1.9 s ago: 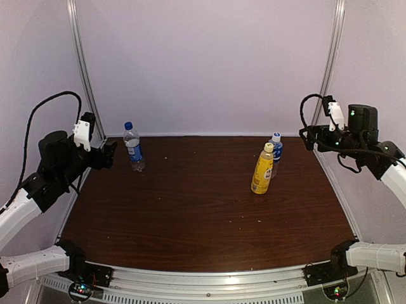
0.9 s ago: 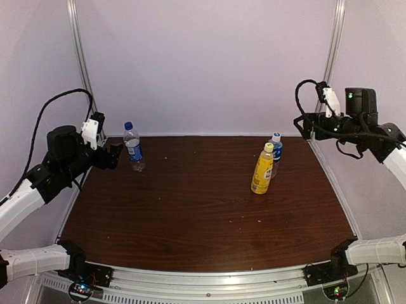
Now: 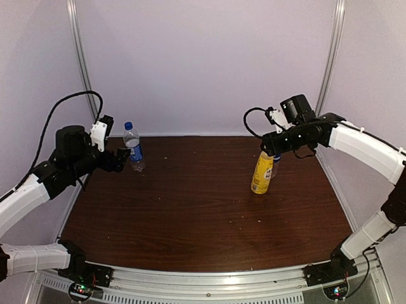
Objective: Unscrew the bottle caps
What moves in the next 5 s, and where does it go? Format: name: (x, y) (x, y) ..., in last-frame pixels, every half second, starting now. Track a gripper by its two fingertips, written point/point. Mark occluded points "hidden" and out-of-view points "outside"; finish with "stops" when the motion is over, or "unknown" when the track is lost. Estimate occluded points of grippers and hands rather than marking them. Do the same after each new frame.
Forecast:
yellow-labelled bottle: (263, 170) (263, 170) (240, 165) (211, 164) (191, 162) (189, 161) (190, 162) (190, 164) (189, 162) (190, 165) (192, 169)
pale yellow bottle cap: (269, 147) (269, 147) (248, 136) (225, 130) (210, 126) (208, 125) (208, 125) (205, 128) stops
robot's left gripper: (108, 143)/(130, 151) (110, 143)/(132, 152) (136, 132)/(155, 144) (187, 144)/(199, 161) (193, 148)/(203, 163) (196, 151)/(203, 162) (197, 153)/(203, 163) (197, 158)/(202, 166) (196, 154)/(201, 162) (197, 158)/(202, 165) (203, 161)/(200, 170)
robot's right gripper: (262, 148)/(277, 144) (262, 148)/(270, 145) (242, 138)/(248, 136) (211, 122)/(216, 121) (200, 126)/(205, 126) (199, 126)/(203, 125) (200, 127)/(204, 126) (194, 126)/(207, 125) (195, 121)/(202, 122) (195, 125)/(199, 125) (196, 127)/(195, 123)

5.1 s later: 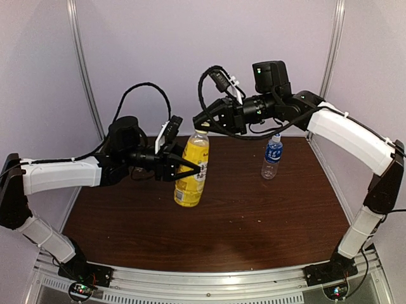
yellow-labelled bottle: (192, 169) (190, 166) (186, 161) stops
robot's left gripper: (203, 161)/(199, 170) (201, 159)/(199, 168) (194, 153)/(198, 161) (190, 151)/(195, 159) (190, 151)/(195, 159) (190, 152)/(195, 160) (193, 155)/(196, 163) (197, 157)/(197, 166) (194, 154)/(197, 163) stops
robot's right gripper: (196, 126)/(195, 123) (198, 125)/(200, 118) (194, 109)/(209, 110) (190, 116)/(202, 117) (188, 121)/(197, 122) (190, 123)/(195, 124) (190, 126)/(194, 125) (194, 128)/(197, 122) (194, 113)/(206, 112) (190, 120)/(202, 120) (192, 122)/(198, 122)

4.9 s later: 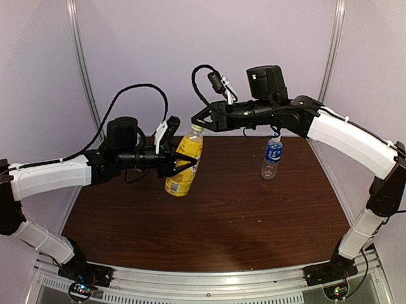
yellow-labelled bottle: (185, 161) (185, 164) (187, 168) (189, 169) (187, 162) (186, 160) (185, 161) (185, 162) (187, 167) stops
robot's left gripper: (192, 154)/(196, 162) (193, 156)/(196, 163) (199, 163)/(198, 170) (201, 162)/(199, 169) (196, 155)/(199, 161) (193, 154)/(197, 160) (192, 154)/(196, 160) (192, 154)/(196, 160) (198, 161)/(197, 167) (199, 164)/(197, 171) (199, 159)/(199, 166)
robot's right gripper: (193, 121)/(198, 121) (192, 124)/(196, 123) (197, 130)/(197, 126) (199, 130)/(199, 122) (198, 109)/(211, 109) (192, 120)/(205, 121) (193, 121)/(202, 122) (194, 123)/(199, 123) (196, 128)/(197, 124) (197, 133)/(196, 126) (199, 126)/(206, 120)

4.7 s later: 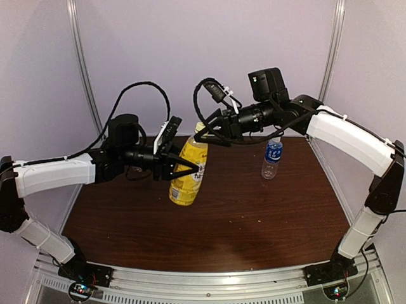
yellow-labelled bottle: (189, 168) (188, 165) (186, 162) (185, 160) (185, 160) (185, 163) (187, 170) (188, 169) (188, 165) (186, 161) (185, 161)
robot's left gripper: (200, 162)/(198, 169) (197, 157)/(199, 164) (194, 155)/(197, 162) (193, 154)/(197, 160) (193, 153)/(196, 160) (194, 156)/(197, 162) (198, 164)/(195, 171) (199, 163)/(196, 171) (198, 158)/(198, 166) (195, 155)/(197, 162) (194, 154)/(197, 161)
robot's right gripper: (196, 139)/(197, 131) (200, 112)/(212, 111) (192, 118)/(206, 119) (193, 119)/(204, 120) (193, 121)/(202, 122) (194, 124)/(199, 123) (198, 130)/(197, 125) (197, 134)/(198, 126) (200, 123)/(208, 116) (191, 113)/(208, 114) (192, 120)/(203, 121)

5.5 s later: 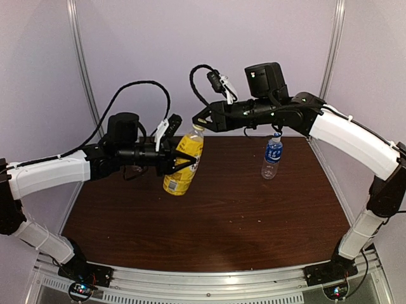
yellow-labelled bottle: (184, 161) (185, 167) (186, 170) (186, 167) (185, 161) (183, 159) (183, 159) (183, 159) (187, 172) (186, 175) (187, 172)
pale yellow bottle cap: (200, 123) (200, 127) (200, 129) (200, 127) (200, 124) (199, 122) (199, 122) (199, 122) (199, 130) (200, 132) (200, 129)
robot's left gripper: (193, 154)/(196, 161) (197, 161)/(194, 168) (198, 165)/(194, 172) (199, 162)/(197, 170) (195, 155)/(197, 162) (192, 153)/(195, 159) (191, 152)/(194, 159) (192, 153)/(194, 160) (198, 166)/(193, 173) stops
robot's right gripper: (193, 122)/(199, 121) (196, 126)/(196, 121) (199, 131)/(196, 125) (203, 135)/(203, 122) (197, 108)/(213, 108) (190, 119)/(204, 120) (193, 119)/(200, 120) (193, 120)/(198, 119) (199, 130)/(198, 124) (201, 133)/(199, 127) (202, 136)/(200, 127)

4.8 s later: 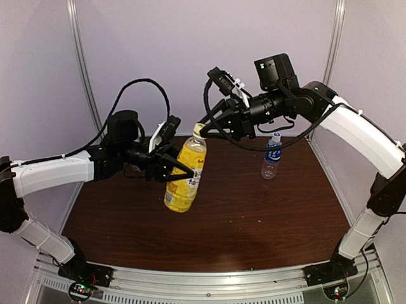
yellow-labelled bottle: (187, 174) (187, 170) (186, 160) (184, 156) (182, 156) (182, 156) (184, 165) (186, 166) (178, 151) stops
pale yellow bottle cap: (200, 130) (201, 128) (200, 119) (198, 117) (198, 118) (198, 117) (200, 118) (217, 120) (242, 176) (244, 201) (242, 210)
robot's left gripper: (198, 168)/(193, 175) (199, 165)/(195, 172) (196, 153)/(197, 160) (191, 148)/(194, 155) (190, 148)/(194, 155) (190, 148)/(193, 155) (197, 164)/(195, 171) (197, 161)/(195, 169) (187, 141)/(189, 149) stops
robot's right gripper: (202, 134)/(200, 126) (203, 141)/(203, 128) (199, 109)/(211, 105) (188, 117)/(203, 117) (191, 116)/(199, 116) (192, 116)/(197, 115) (196, 124)/(196, 118) (212, 122)/(213, 118) (237, 177)/(242, 174) (241, 204)/(246, 201) (238, 211)/(246, 207)

